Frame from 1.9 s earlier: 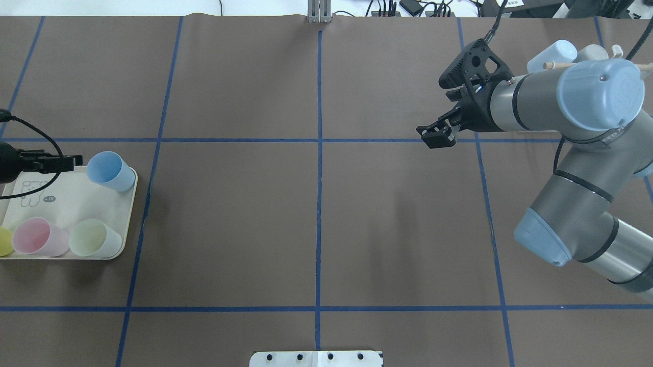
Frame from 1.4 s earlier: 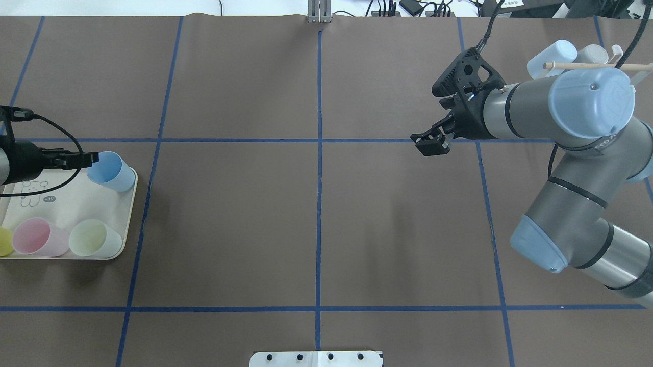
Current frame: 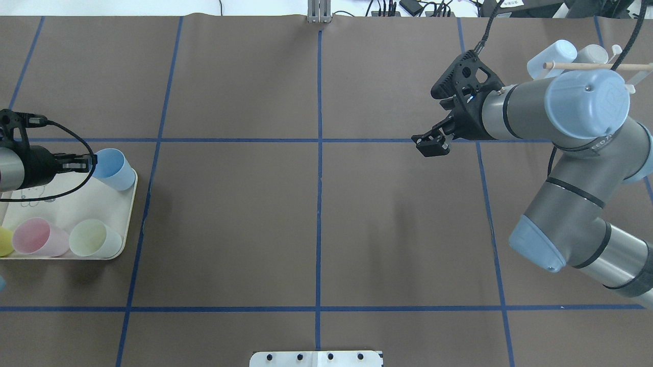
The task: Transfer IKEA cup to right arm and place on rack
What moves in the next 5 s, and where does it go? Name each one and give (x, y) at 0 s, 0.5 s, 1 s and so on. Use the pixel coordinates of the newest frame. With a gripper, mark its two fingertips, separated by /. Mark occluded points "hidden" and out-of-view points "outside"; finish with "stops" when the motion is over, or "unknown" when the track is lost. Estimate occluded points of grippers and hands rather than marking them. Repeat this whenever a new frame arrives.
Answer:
light blue cup: (114, 169) (119, 163) (136, 146) (191, 129) (238, 156) (280, 192) (293, 192) (292, 192) (293, 190) (295, 186) (327, 150)
robot's left gripper: (110, 159)/(113, 159) (111, 154)/(112, 154) (123, 137)/(123, 137) (171, 120)/(171, 120) (228, 149)/(229, 148) (260, 185)/(260, 185) (274, 186)/(274, 185) (274, 186)/(274, 185) (274, 185)/(274, 185) (262, 181)/(277, 174) (212, 165)/(245, 161)
robot's right gripper: (415, 140)/(441, 107) (414, 140)/(439, 108) (377, 155)/(399, 121) (326, 196)/(343, 157) (302, 220)/(319, 177) (295, 223)/(313, 179) (294, 224)/(312, 180) (293, 223)/(311, 181) (293, 217)/(306, 186) (295, 213)/(308, 182) (318, 183)/(331, 155)

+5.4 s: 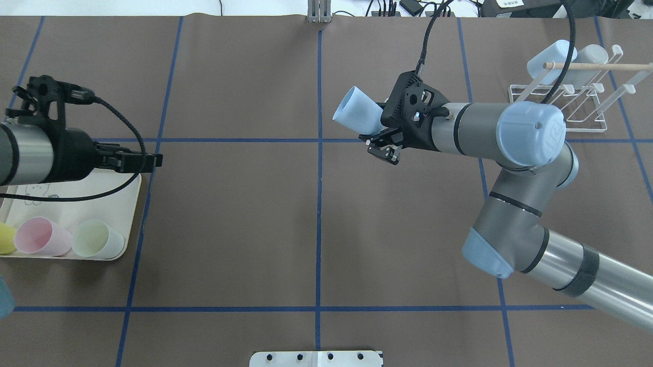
light blue cup: (360, 112) (440, 65) (574, 22) hidden hidden hidden (629, 30) (632, 36) (626, 41) (622, 44) (621, 45)
robot's left gripper: (132, 150)/(169, 160) (41, 127)/(78, 148) (25, 133)/(58, 154) (31, 140)/(62, 153) stops
robot's right gripper: (361, 138)/(374, 110) (441, 90)/(448, 57) (590, 36)/(587, 1) outside outside outside outside/(644, 5) outside/(648, 11) outside/(641, 17) outside/(638, 19) outside/(638, 22)

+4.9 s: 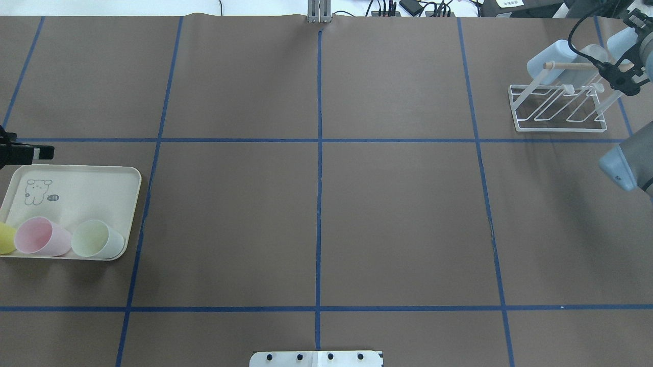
light blue cup: (622, 44) (618, 49) (616, 51) (613, 55) (611, 59) stops
robot's left gripper: (32, 140)/(63, 153) (32, 140)/(63, 153) (32, 140)/(63, 153) (32, 140)/(63, 153) (33, 141)/(63, 153) (33, 140)/(63, 153) (32, 141)/(62, 153) (11, 156)/(42, 169) outside/(24, 193) (7, 198)/(38, 214) (21, 210)/(49, 225)
robot's right gripper: outside/(639, 21) outside/(635, 24) outside/(632, 25) outside/(634, 24) outside/(630, 21) (648, 36)/(618, 10) (611, 57)/(601, 19) (576, 102)/(592, 59) (528, 142)/(546, 104) (495, 159)/(514, 123) (484, 162)/(505, 127)

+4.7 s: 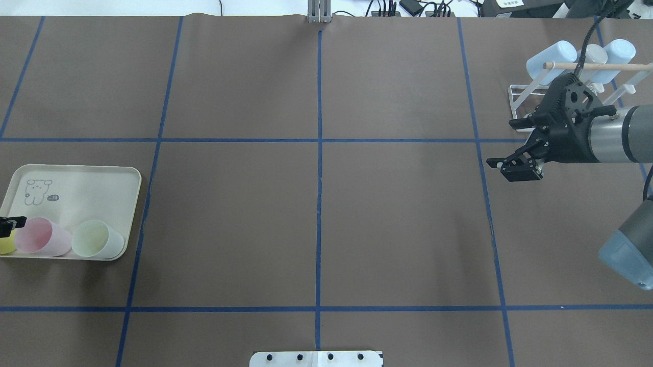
pink cup: (42, 236) (44, 236) (44, 236) (44, 235) (43, 225) (38, 191) (74, 157) (178, 166) (249, 176) (264, 175) (269, 181)
robot's left gripper: (12, 203)/(42, 219) (29, 214)/(54, 229) (43, 223)/(56, 231) (49, 226)/(51, 227) (34, 208)/(34, 209) (14, 179)/(15, 179) (60, 153)/(60, 153) (156, 160)/(156, 160) (224, 174)/(225, 174) (241, 173)/(242, 173) (249, 182)/(249, 182)
robot's right gripper: (489, 161)/(509, 126) (481, 163)/(503, 128) (480, 164)/(501, 130) (479, 166)/(500, 131) (469, 165)/(489, 130) (419, 181)/(436, 143) (354, 196)/(370, 154) (302, 206)/(319, 163) (292, 210)/(308, 166) (285, 220)/(301, 174) (280, 225)/(296, 178)

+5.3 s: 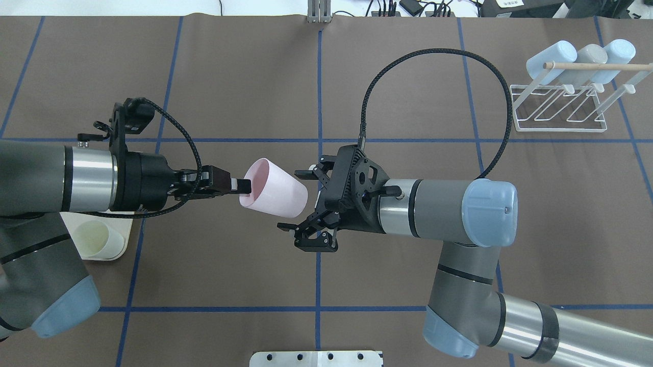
pink cup: (273, 189) (275, 193) (276, 194) (276, 194) (281, 196) (283, 193) (285, 191) (292, 186) (336, 154) (389, 117) (481, 89)
robot's left gripper: (253, 190)/(254, 190) (254, 193)/(255, 193) (254, 193)/(254, 193) (254, 195)/(255, 195) (260, 200)/(261, 199) (261, 200)/(261, 200) (253, 200)/(264, 196) (216, 186)/(239, 179) (124, 165)/(151, 168) (1, 146)/(31, 165) outside/(4, 165)
robot's right gripper: (281, 225)/(296, 177) (281, 224)/(296, 177) (281, 223)/(296, 177) (281, 223)/(296, 178) (282, 222)/(296, 178) (283, 219)/(294, 182) (286, 219)/(297, 184) (296, 210)/(307, 177) (342, 175)/(357, 146) (405, 136)/(420, 106) (535, 89)/(540, 53)

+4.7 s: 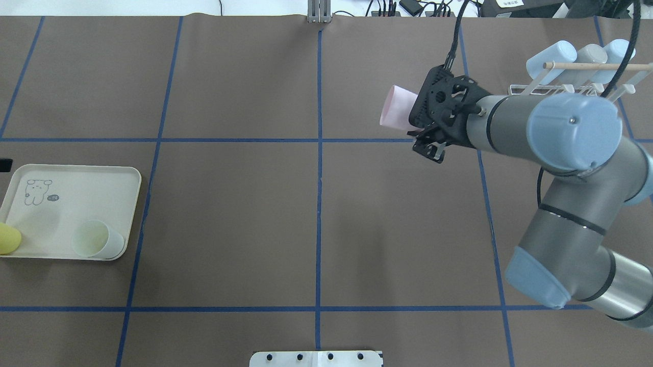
pink cup: (404, 109) (546, 72) (648, 57) (651, 68) (646, 71) (642, 80) (638, 82) (634, 84) (631, 87) (623, 93) (611, 102)
robot's right gripper: (454, 115)/(465, 81) (614, 74)/(612, 37) outside outside outside outside outside outside outside/(651, 60) outside/(646, 55) (647, 74)/(624, 40)

